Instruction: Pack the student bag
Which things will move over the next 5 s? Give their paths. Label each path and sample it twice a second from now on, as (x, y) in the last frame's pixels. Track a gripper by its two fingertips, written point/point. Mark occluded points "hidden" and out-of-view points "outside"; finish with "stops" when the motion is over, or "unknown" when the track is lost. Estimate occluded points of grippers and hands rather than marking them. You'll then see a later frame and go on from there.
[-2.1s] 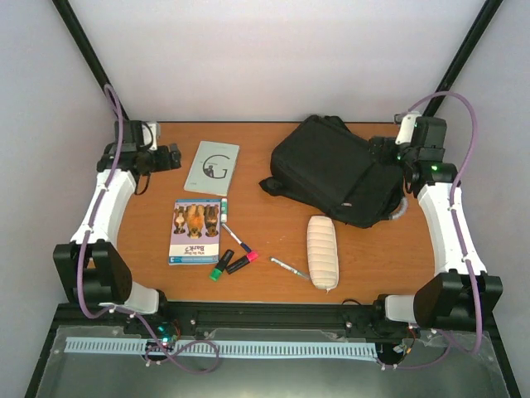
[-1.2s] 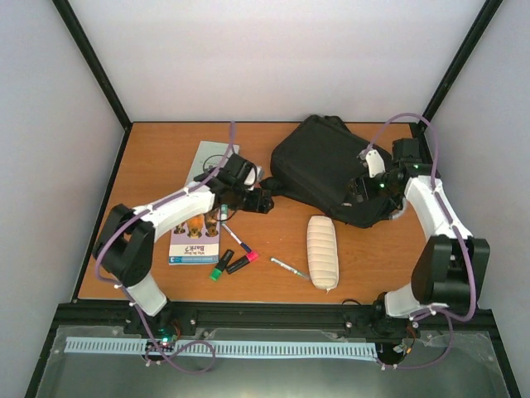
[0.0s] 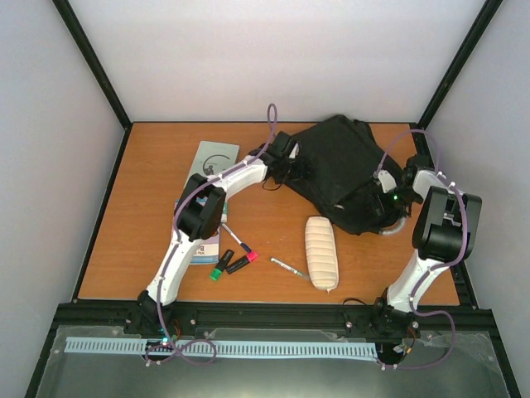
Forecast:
cream quilted pencil case: (321, 253) (317, 254) (316, 255) (308, 237) (298, 216) (289, 197) stops
white and green glue stick: (224, 211) (224, 211) (224, 211) (224, 211) (224, 211) (224, 211) (224, 211) (233, 212) (267, 215) (280, 216) (280, 216)
robot's left gripper: (293, 179)/(316, 175) (290, 178)/(315, 177) (248, 195)/(277, 198) (224, 210)/(254, 215) (203, 214)/(234, 216) (184, 218)/(214, 214) (167, 224)/(193, 210) (167, 228)/(191, 212) (168, 241)/(190, 227) (161, 240)/(184, 225) (174, 235)/(181, 231)
robot's right gripper: (365, 211)/(377, 207) (361, 221)/(373, 217) (350, 221)/(361, 214) (322, 256)/(325, 246) (303, 239)/(307, 234) (287, 200)/(294, 193) (242, 197)/(249, 191) (207, 213)/(213, 209) (217, 215)/(228, 211) (218, 219)/(229, 215) (217, 221)/(228, 217)

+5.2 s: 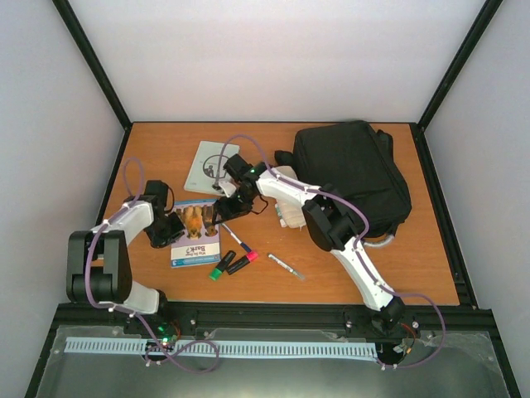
robot's left gripper: (175, 240)/(177, 239) (179, 240)/(179, 240) (182, 236)/(182, 236) (182, 236)/(182, 236) (182, 236)/(182, 236) (183, 235)/(183, 235) (184, 235)/(184, 235) (184, 234)/(184, 234) (181, 239)/(188, 233) (174, 246)/(183, 238) (177, 241)/(177, 241)
robot's right gripper: (213, 224)/(226, 220) (202, 228)/(216, 226) (198, 227)/(211, 225) (207, 228)/(224, 224) (209, 223)/(228, 218) (200, 217)/(222, 218) (198, 208)/(215, 212) (198, 217)/(208, 220) (198, 228)/(210, 228) (203, 219)/(217, 216) (201, 220)/(219, 218)

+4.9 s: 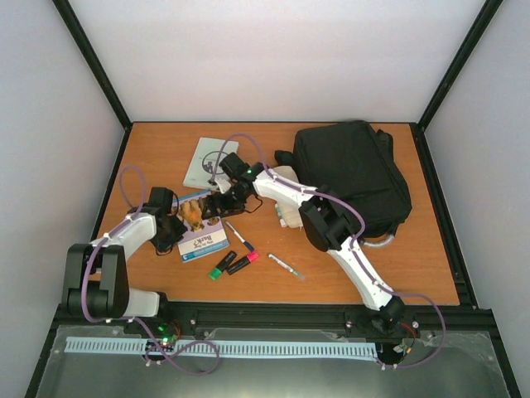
dog picture book: (200, 226) (197, 225) (201, 203) (213, 183) (257, 197) (272, 221) (276, 232) (276, 205) (274, 172) (276, 154) (284, 128)
robot's left gripper: (176, 241)/(177, 241) (177, 241)/(177, 241) (171, 240)/(174, 237) (167, 200)/(185, 190) (201, 185)/(218, 186) (240, 198)/(250, 207) (256, 211)/(257, 212) (256, 188)/(257, 188) (248, 164)/(248, 164) (240, 158)/(240, 158) (257, 131)/(257, 131)
robot's right gripper: (202, 220)/(220, 218) (201, 219)/(211, 221) (207, 222)/(207, 222) (231, 168)/(231, 168) (277, 197)/(277, 196) (289, 217)/(289, 216) (291, 225)/(291, 224) (307, 193)/(313, 179) (341, 166)/(353, 162) (331, 160)/(339, 165) (309, 140)/(315, 147)

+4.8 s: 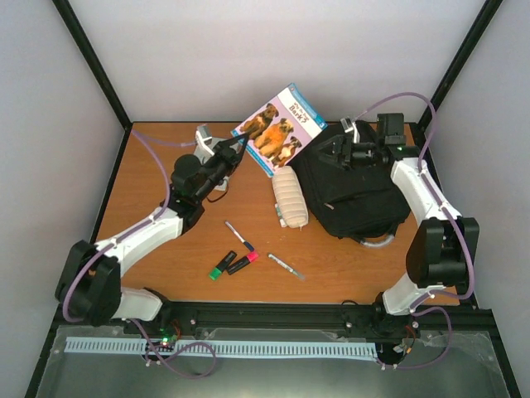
dog picture book: (280, 130) (292, 122) (293, 116) (298, 123) (298, 144) (296, 166) (295, 179) (300, 176) (309, 170) (309, 168) (330, 165)
robot's left gripper: (248, 137)/(248, 136) (264, 129)/(264, 129) (262, 129)/(262, 129) (266, 136)/(267, 132) (251, 162)/(269, 156) (276, 174)/(287, 174) (289, 178)/(289, 178) (295, 171)/(295, 171) (302, 165)/(302, 165) (299, 163)/(300, 163) (293, 168)/(302, 169)
robot's right gripper: (313, 150)/(320, 157) (307, 134)/(313, 144) (313, 118)/(315, 124) (316, 124)/(316, 124) (315, 157)/(315, 157) (312, 173)/(312, 172) (317, 173)/(325, 171) (321, 182)/(324, 179) (326, 181)/(323, 178) (331, 175)/(331, 176) (344, 169)/(344, 169)

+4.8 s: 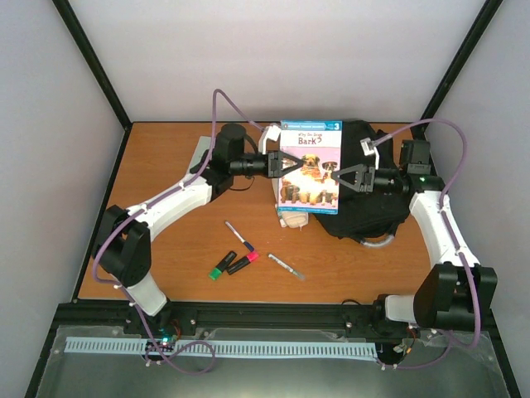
black backpack: (352, 180) (352, 180) (352, 180) (352, 180) (352, 179) (351, 175) (346, 168) (342, 163) (341, 160) stops
dog picture book: (310, 167) (371, 161) (427, 180) (429, 188) (430, 194) (431, 191) (428, 191) (409, 192) (403, 189) (413, 192) (407, 200)
robot's left gripper: (300, 164)/(302, 164) (298, 177)/(310, 183) (345, 208)/(354, 221) (354, 218)/(363, 232) (351, 221)/(356, 230) (352, 205)/(352, 205) (345, 179)/(346, 180) (345, 166)/(345, 167) (343, 161)/(343, 161) stops
robot's right gripper: (333, 175)/(333, 175) (384, 166)/(385, 166) (438, 190)/(438, 190) (441, 200)/(442, 200) (440, 203)/(441, 203) (442, 202)/(442, 202) (442, 199)/(443, 199) (420, 199)/(421, 200) (414, 189)/(414, 190) (434, 201)/(434, 201) (426, 207)/(426, 208)

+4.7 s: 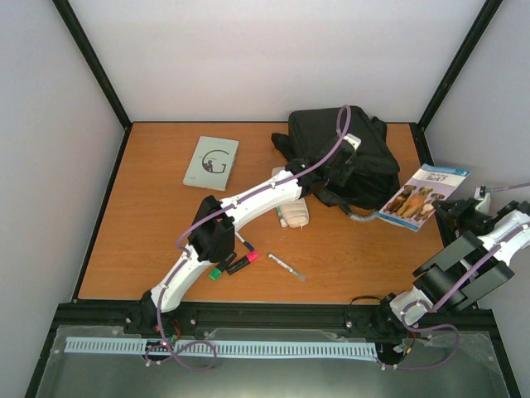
black backpack: (340, 158) (340, 159) (340, 161) (336, 164) (332, 168) stops
dog picture book: (422, 197) (393, 201) (366, 205) (358, 200) (356, 191) (354, 201) (349, 204) (347, 204) (349, 202) (351, 202) (351, 197)
robot's left gripper: (342, 160)/(342, 160) (343, 161)/(343, 161) (344, 165)/(344, 166) (343, 165)/(344, 165) (340, 174)/(340, 175) (334, 179)/(335, 180) (326, 172)/(326, 173) stops
robot's right gripper: (434, 204)/(434, 204) (409, 207)/(409, 207) (383, 206)/(383, 206) (376, 196)/(376, 196) (375, 195)/(375, 200) (376, 203)/(383, 213) (367, 216)/(377, 210) (343, 233)/(347, 215) (337, 233)/(339, 216) (340, 235)/(342, 216) (346, 218)/(347, 208)

